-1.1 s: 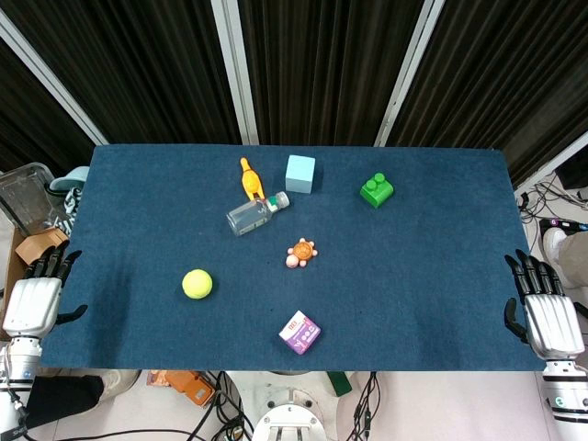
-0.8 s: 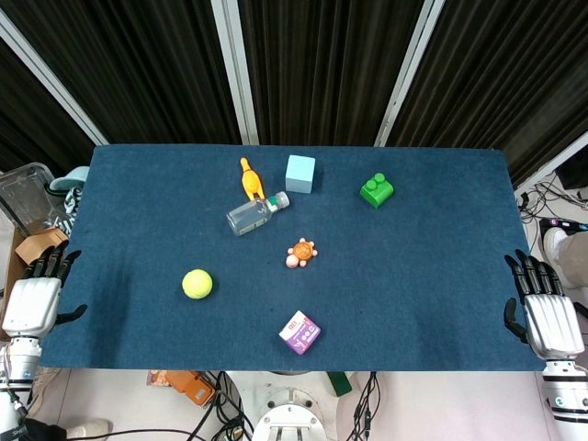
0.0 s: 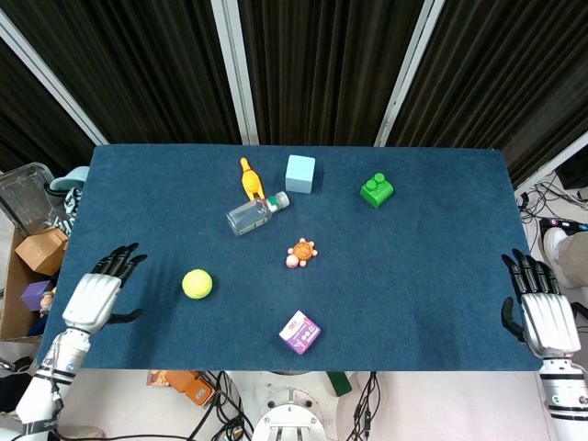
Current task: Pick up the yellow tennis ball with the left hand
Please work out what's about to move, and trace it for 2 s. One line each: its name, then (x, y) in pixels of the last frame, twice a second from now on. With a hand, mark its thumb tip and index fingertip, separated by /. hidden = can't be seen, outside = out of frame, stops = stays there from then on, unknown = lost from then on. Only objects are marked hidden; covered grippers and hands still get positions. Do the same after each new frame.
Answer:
yellow tennis ball: (197, 284) (197, 284) (196, 284) (181, 267) (160, 241)
left robot hand: (141, 311)/(146, 256) (183, 311)/(196, 259) (192, 309)/(207, 265) (176, 286)/(187, 250) (159, 258)/(165, 222)

